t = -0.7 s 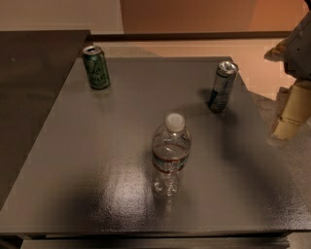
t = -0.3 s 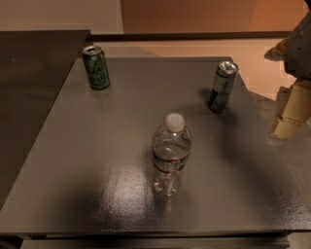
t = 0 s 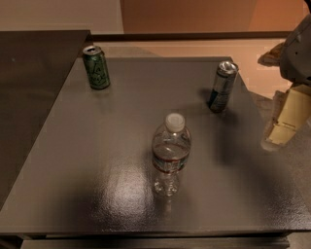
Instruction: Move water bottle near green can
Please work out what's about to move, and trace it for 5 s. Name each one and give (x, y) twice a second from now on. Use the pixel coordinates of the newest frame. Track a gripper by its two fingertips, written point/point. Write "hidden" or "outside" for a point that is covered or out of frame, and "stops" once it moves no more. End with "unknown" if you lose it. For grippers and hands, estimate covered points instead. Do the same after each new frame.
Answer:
clear plastic water bottle: (171, 155) (171, 155) (171, 155) (171, 155) (168, 154) (164, 152) (160, 151) (150, 123) (135, 92) (121, 77) (112, 73)
robot gripper: (259, 61)/(268, 147) (231, 73)/(244, 161) (207, 85)/(226, 178) (185, 98)/(211, 195) (169, 109)/(191, 192) (157, 118)/(169, 177) (144, 126)/(146, 162) (136, 100)/(134, 130) (120, 71)/(116, 96) (104, 56)/(101, 77) (95, 53)/(92, 71)

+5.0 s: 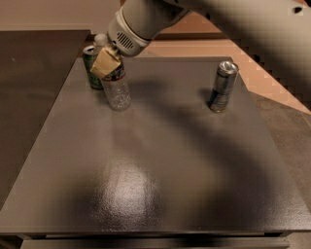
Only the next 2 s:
robot gripper: (95, 53)/(92, 71) (95, 52)/(91, 70) (94, 52)/(91, 69) (93, 49)/(89, 72) (89, 42)/(85, 83)

